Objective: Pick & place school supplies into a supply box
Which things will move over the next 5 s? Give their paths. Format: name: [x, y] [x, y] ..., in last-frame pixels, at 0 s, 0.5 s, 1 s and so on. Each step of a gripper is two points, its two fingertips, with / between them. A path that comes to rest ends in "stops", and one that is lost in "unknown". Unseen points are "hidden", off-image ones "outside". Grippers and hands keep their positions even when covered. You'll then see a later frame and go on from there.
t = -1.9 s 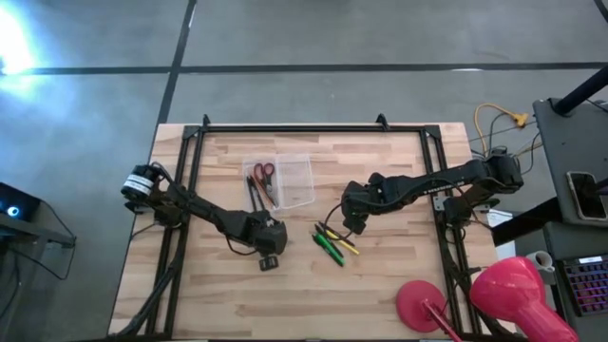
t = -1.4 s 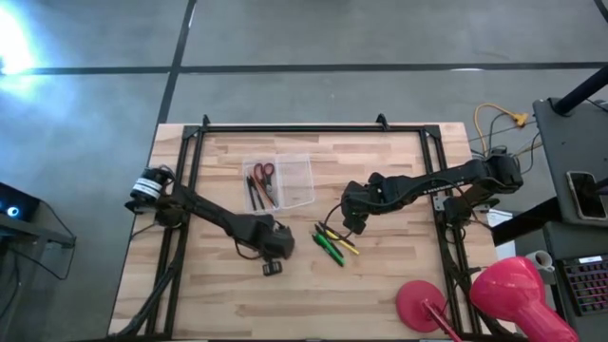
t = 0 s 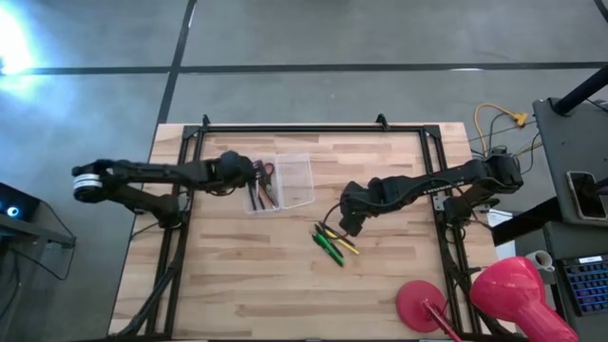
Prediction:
clear plastic supply box: [278, 183] [278, 183] [278, 183] [278, 183] [278, 183] [278, 183] [278, 183] [278, 183] [285, 184] [310, 188] [316, 190]
red-handled scissors: [266, 181] [266, 181] [266, 181] [266, 181] [266, 181] [266, 181] [266, 181] [266, 181] [273, 181] [295, 185] [300, 186]
white pen: [257, 183] [266, 190] [265, 190] [265, 190] [265, 190] [265, 190] [265, 190] [265, 190] [271, 191] [293, 194] [298, 196]
dark blue pen: [336, 234] [336, 234] [336, 234] [336, 234] [335, 233] [327, 227] [295, 204] [277, 187] [278, 181] [298, 184] [308, 189]
robot's left gripper: [253, 175]/[256, 173] [264, 174]/[269, 173] [267, 180]/[272, 181] [264, 178]/[269, 177] [263, 176]/[267, 175] [253, 186]/[258, 186] [215, 184]/[221, 184] [226, 186]/[231, 184] [240, 179]/[245, 177] [265, 178]/[271, 178] [250, 168]/[255, 168]
robot's right gripper: [351, 212]/[356, 205] [352, 233]/[356, 225] [345, 241]/[350, 234] [342, 239]/[345, 235] [344, 237]/[345, 235] [340, 234]/[340, 234] [300, 213]/[300, 213] [279, 195]/[279, 195] [283, 185]/[283, 185] [299, 181]/[299, 181] [302, 196]/[304, 196]

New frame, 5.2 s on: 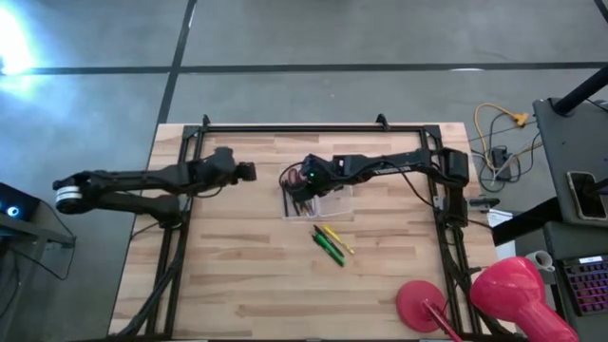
yellow mechanical pencil: [338, 239] [338, 239] [338, 239] [338, 239] [341, 239] [332, 235] [298, 188] [287, 198] stops
robot's left gripper: [250, 167]/[254, 167] [256, 179]/[261, 179] [258, 184]/[262, 186] [258, 186]/[262, 187] [259, 187]/[263, 188] [258, 187]/[262, 189] [258, 188]/[262, 189] [265, 199]/[268, 202] [307, 226]/[307, 233] [325, 253]/[323, 260] [333, 252]/[329, 258]
robot's right gripper: [302, 195]/[307, 193] [334, 217]/[340, 209] [349, 246]/[354, 240] [343, 247]/[348, 241] [346, 242]/[347, 242] [342, 249]/[342, 249] [297, 196]/[299, 196] [302, 199]/[308, 194] [361, 199]/[366, 193] [382, 217]/[387, 209] [383, 219]/[388, 210]

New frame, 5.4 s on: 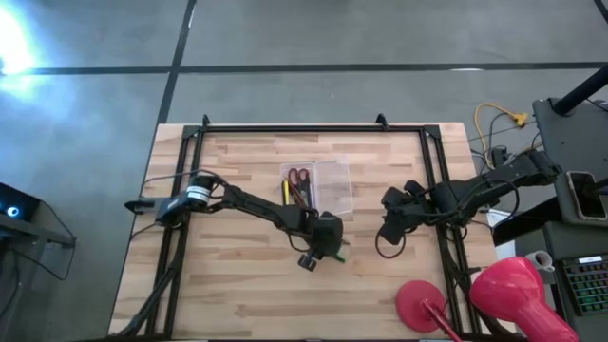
black pen: [330, 237] [330, 234] [330, 231] [330, 229] [330, 229] [330, 229] [330, 227] stops
dark green pen: [327, 250] [326, 250] [326, 251] [326, 250] [326, 249] [326, 247] [329, 245] [327, 242] [326, 246] [320, 255] [313, 237]
bright green pen: [329, 249] [327, 248] [326, 247] [324, 245] [323, 242] [323, 242] [325, 240] [327, 235] stops
robot's left gripper: [330, 249]/[327, 255] [326, 247]/[323, 253] [328, 246]/[326, 252] [326, 249]/[324, 255] [326, 249]/[324, 256] [324, 248]/[323, 254] [328, 244]/[327, 251] [327, 241]/[327, 247] [325, 246]/[324, 253] [314, 262]/[313, 263] [319, 235]/[319, 235]

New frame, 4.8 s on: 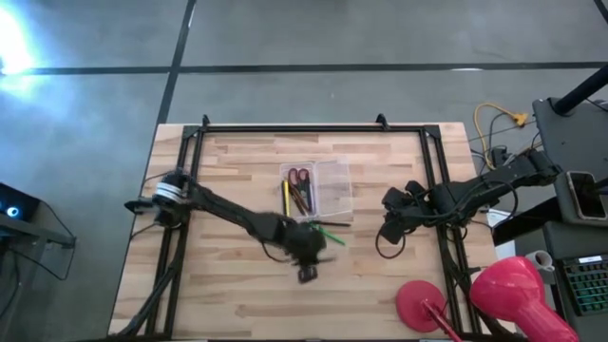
dark green pen: [316, 260] [310, 220] [304, 191] [305, 191] [304, 189] [302, 185] stops
robot's left gripper: [318, 261]/[318, 261] [305, 190]/[305, 190] [298, 182]/[302, 181] [295, 214]/[299, 215] [289, 217]/[293, 218] [289, 218]/[292, 218] [288, 226]/[291, 228] [287, 235]/[290, 238] stops
robot's right gripper: [384, 216]/[390, 208] [382, 207]/[388, 200] [380, 213]/[386, 205] [357, 233]/[361, 227] [346, 210]/[352, 205] [345, 192]/[351, 186] [348, 226]/[349, 217] [341, 233]/[342, 225] [338, 231]/[339, 225] [330, 231]/[331, 228] [331, 231]/[331, 230]

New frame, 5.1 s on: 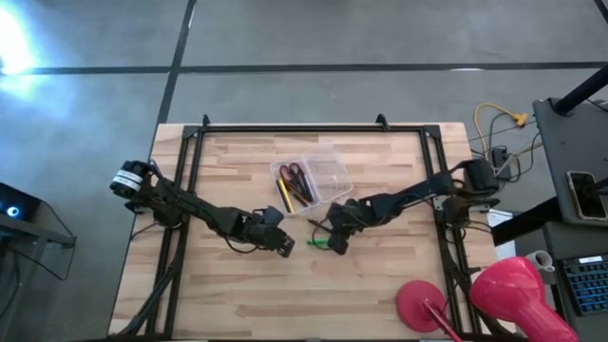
black pen: [326, 228] [315, 213] [304, 199] [296, 187] [296, 188] [296, 189] [296, 189] [296, 189] [296, 189] [296, 189] hidden
bright green pen: [327, 241] [327, 241] [327, 241] [327, 241] [327, 241] [327, 241] [327, 241] [326, 238] [313, 207] [299, 188] [293, 194]
robot's right gripper: [331, 232]/[331, 231] [321, 204]/[321, 204] [301, 193]/[302, 193] [298, 189]/[303, 183] [334, 234]/[333, 223] [339, 249]/[337, 240] [336, 248]/[336, 239] [332, 237]/[332, 236] [317, 219]/[317, 218] [305, 193]/[305, 193] [296, 187]/[302, 182]

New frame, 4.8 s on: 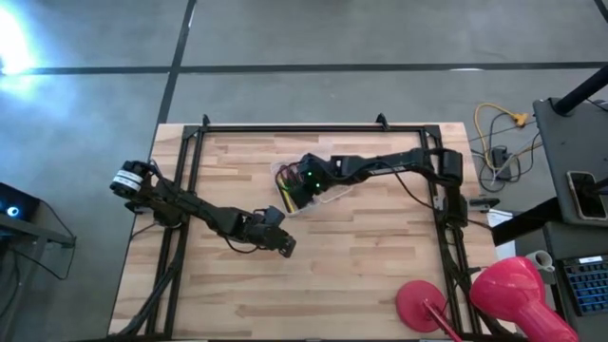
robot's left gripper: [290, 236]/[293, 238] [290, 236]/[293, 238] [290, 236]/[293, 238] [290, 236]/[293, 238] [290, 236]/[293, 238] [295, 229]/[298, 230] [313, 224]/[316, 227] [282, 192]/[286, 195] [262, 205]/[264, 206] [260, 201]/[262, 201] [272, 192]/[273, 192]
robot's right gripper: [297, 193]/[301, 190] [306, 181]/[313, 174] [316, 193]/[321, 185] [359, 197]/[362, 191] [380, 198]/[380, 192] [395, 210]/[393, 205] [394, 182]/[392, 179] [369, 189]/[372, 189] [371, 182]/[373, 182] [347, 170]/[348, 170] [347, 171]/[348, 171]

